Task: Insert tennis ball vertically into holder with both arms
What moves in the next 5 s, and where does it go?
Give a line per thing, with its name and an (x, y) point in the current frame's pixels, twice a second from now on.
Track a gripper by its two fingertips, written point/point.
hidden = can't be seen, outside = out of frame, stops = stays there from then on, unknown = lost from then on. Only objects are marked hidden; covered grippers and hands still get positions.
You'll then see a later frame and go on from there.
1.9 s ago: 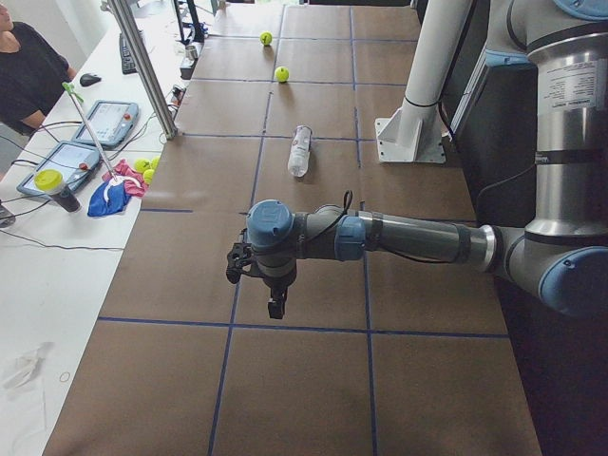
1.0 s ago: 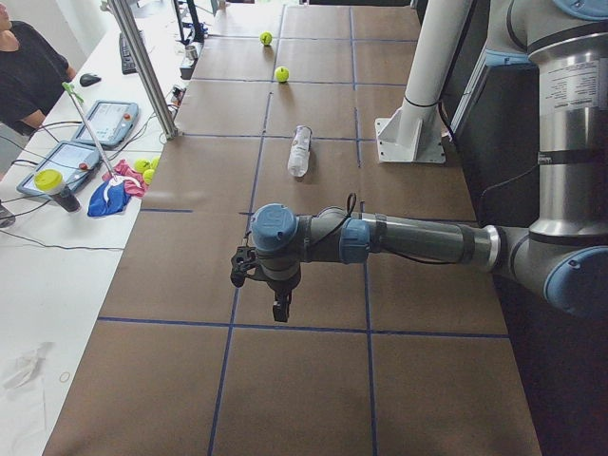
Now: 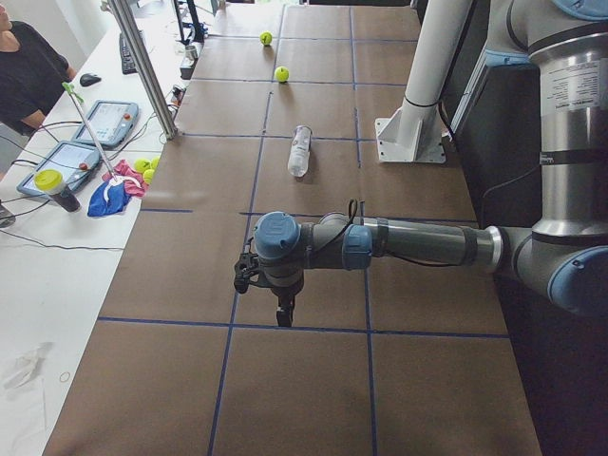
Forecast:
robot's left gripper: (289, 319)/(294, 285) (286, 311)/(291, 278) (269, 269)/(280, 241) (258, 212)/(276, 190) (261, 160)/(282, 146) (276, 130)/(298, 124) (279, 126)/(301, 125) (288, 128)/(310, 131) (295, 129)/(316, 135) (295, 133)/(315, 139) (292, 137)/(311, 142)

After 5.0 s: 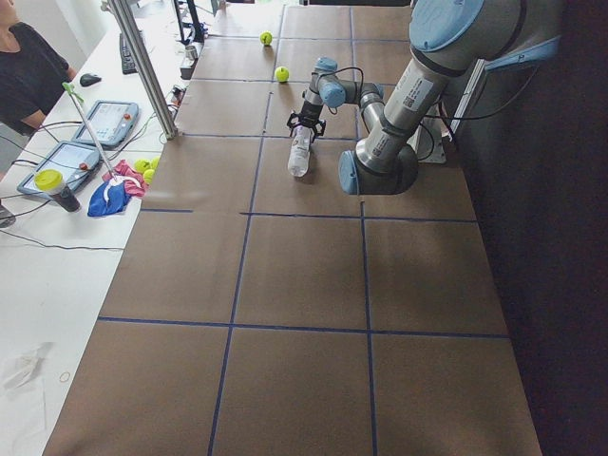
clear tennis ball can: (300, 151) (299, 150) (298, 149) (297, 148) (289, 126) (283, 108) (279, 101) (277, 94) (280, 102) (284, 110) (285, 113)
robot's left gripper: (292, 137)/(311, 143) (291, 140)/(311, 146) (290, 141)/(308, 147) (289, 138)/(306, 143) (277, 110)/(294, 115) (266, 82)/(282, 81) (261, 76)/(275, 68) (265, 89)/(277, 79) (270, 100)/(282, 90) (272, 104)/(284, 94) (273, 106)/(284, 96)
robot's right gripper: (308, 8)/(307, 1) (308, 8)/(307, 1) (308, 8)/(307, 1) (308, 8)/(306, 1) (307, 7)/(306, 1) (305, 7)/(302, 0) (300, 7)/(295, 3) (294, 13)/(289, 10) (290, 29)/(285, 22) (289, 48)/(288, 38) (288, 64)/(287, 53)

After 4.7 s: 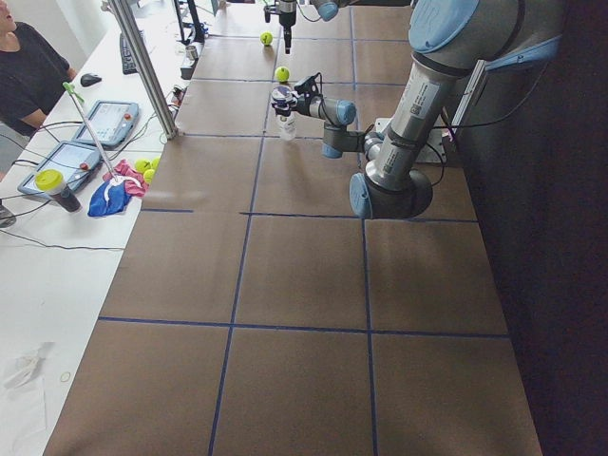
robot's right gripper: (289, 55)/(288, 44) (286, 67)/(285, 56) (283, 71)/(281, 61) (286, 76)/(284, 66) (288, 81)/(286, 70) (285, 83)/(282, 71) (283, 82)/(281, 73) (277, 76)/(276, 69) (276, 67)/(278, 64) (280, 66)/(285, 67) (282, 78)/(287, 77)

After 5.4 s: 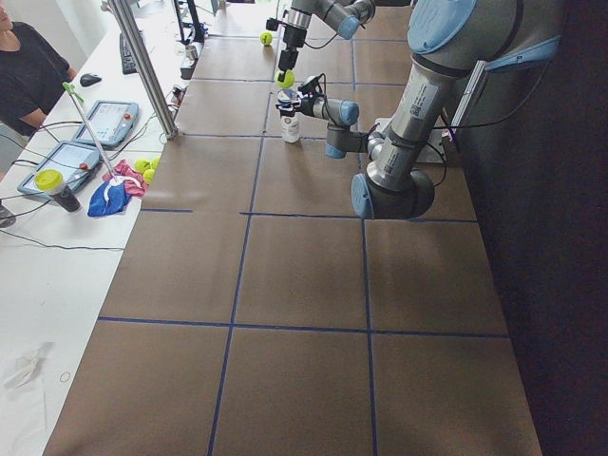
yellow tennis ball: (286, 79) (289, 104) (291, 130) stops
robot's right gripper: (281, 83)/(286, 81) (282, 84)/(288, 81) (281, 81)/(286, 79) (270, 57)/(274, 53) (263, 41)/(264, 33) (261, 33)/(263, 24) (266, 38)/(267, 27) (269, 44)/(269, 33) (269, 45)/(269, 34) (262, 44)/(262, 35) (262, 37)/(264, 32)

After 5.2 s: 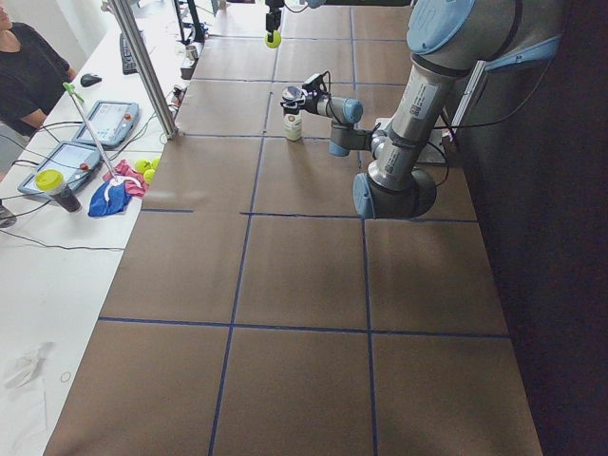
yellow tennis ball: (273, 39) (279, 54) (286, 69) (290, 86) (291, 104) (293, 120) (293, 120) hidden hidden (293, 120) (293, 120)
robot's left gripper: (281, 103)/(294, 93) (281, 103)/(294, 93) (281, 103)/(294, 93) (281, 104)/(294, 93) (281, 104)/(294, 93) (281, 99)/(296, 87) (283, 79)/(298, 66) (270, 75)/(286, 62) (235, 111)/(249, 97) (214, 176)/(227, 159) (214, 233)/(226, 209)
robot's right gripper: (270, 43)/(274, 40) (285, 70)/(291, 68) (287, 79)/(293, 77) (286, 82)/(293, 80) (286, 82)/(293, 80) (280, 72)/(287, 70) (267, 48)/(276, 47) (268, 30)/(275, 28) (272, 16)/(277, 13) (275, 10)/(278, 6) (278, 3)/outside

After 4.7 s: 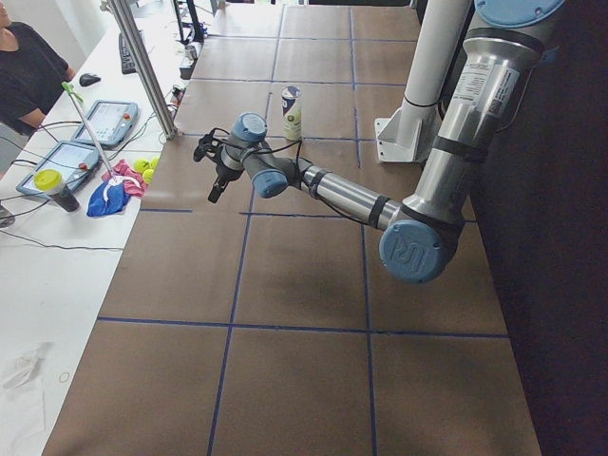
robot's left gripper: (213, 199)/(224, 179) (215, 251)/(228, 225) (228, 284)/(237, 252) (268, 311)/(271, 277) (280, 323)/(282, 289) (282, 320)/(286, 287) (283, 319)/(286, 286) (283, 320)/(286, 287) (282, 318)/(285, 285) (278, 319)/(282, 286) (272, 330)/(277, 296)
robot's right gripper: (276, 7)/(279, 2) (281, 3)/outside (291, 7)/(292, 0) (293, 7)/(293, 1) (295, 8)/(296, 2) (296, 8)/(297, 1) (295, 7)/(296, 0) (294, 7)/(294, 0) (299, 8)/(298, 0) stops

